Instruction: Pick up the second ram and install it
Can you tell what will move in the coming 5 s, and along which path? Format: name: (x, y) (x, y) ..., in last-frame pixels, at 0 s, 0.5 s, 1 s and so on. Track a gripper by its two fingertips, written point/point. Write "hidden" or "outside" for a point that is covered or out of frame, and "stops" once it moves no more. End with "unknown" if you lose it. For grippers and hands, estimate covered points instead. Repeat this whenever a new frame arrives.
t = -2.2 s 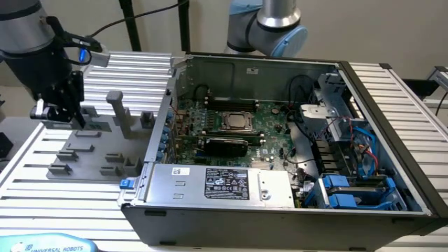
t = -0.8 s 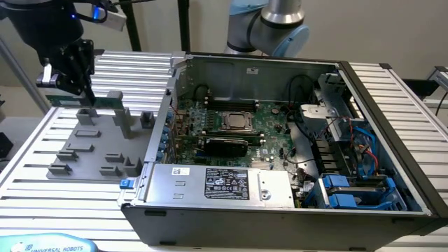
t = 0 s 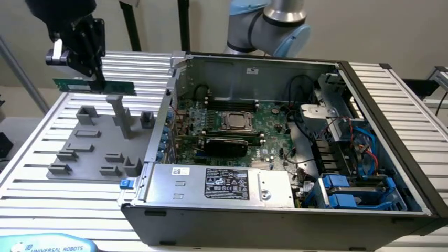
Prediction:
green RAM stick: (94, 87) (106, 82) (120, 78) (133, 77) (147, 76) (161, 74) (174, 73) (187, 72) (199, 73) (211, 74) (217, 77)
gripper: (101, 87)/(100, 88) (112, 80)/(112, 82) (126, 79)/(125, 80) (140, 78)/(139, 79) (154, 77)/(153, 78) (167, 75)/(167, 76) (180, 73)/(180, 74) (192, 72)/(191, 73) (204, 72)/(203, 73) (215, 74)/(215, 76) (225, 78)/(225, 79)

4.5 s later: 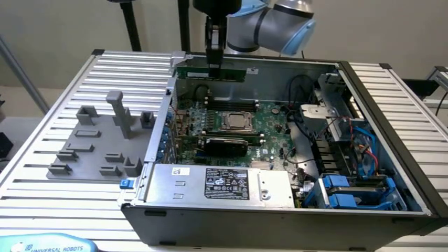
green RAM stick: (211, 74) (217, 77) (223, 80) (230, 83) (236, 86) (236, 87) (237, 87) (237, 87) (236, 88) (236, 91) (234, 94)
gripper: (215, 74)/(215, 76) (225, 78)/(225, 79) (232, 82)/(232, 83) (237, 85)/(237, 86) (240, 86)/(240, 87) (240, 87)/(240, 89) (240, 87)/(240, 89) (240, 87)/(240, 89) (240, 88)/(240, 89) (239, 91)/(239, 92) (238, 94)/(238, 95)

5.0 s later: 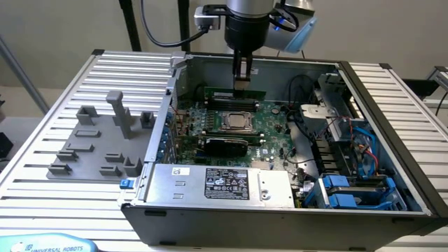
green RAM stick: (234, 94) (234, 97) (234, 101) (234, 104) (234, 107) (235, 111) (235, 115) (235, 119) (235, 123) (234, 127) (234, 129)
gripper: (238, 94)/(238, 95) (238, 97)/(238, 98) (237, 101)/(237, 102) (237, 104)/(237, 105) (237, 107)/(237, 108) (238, 110)/(238, 112) (238, 116)/(238, 117) (238, 121)/(238, 122) (238, 124)/(238, 125) (237, 126)/(237, 128) (237, 129)/(237, 130)

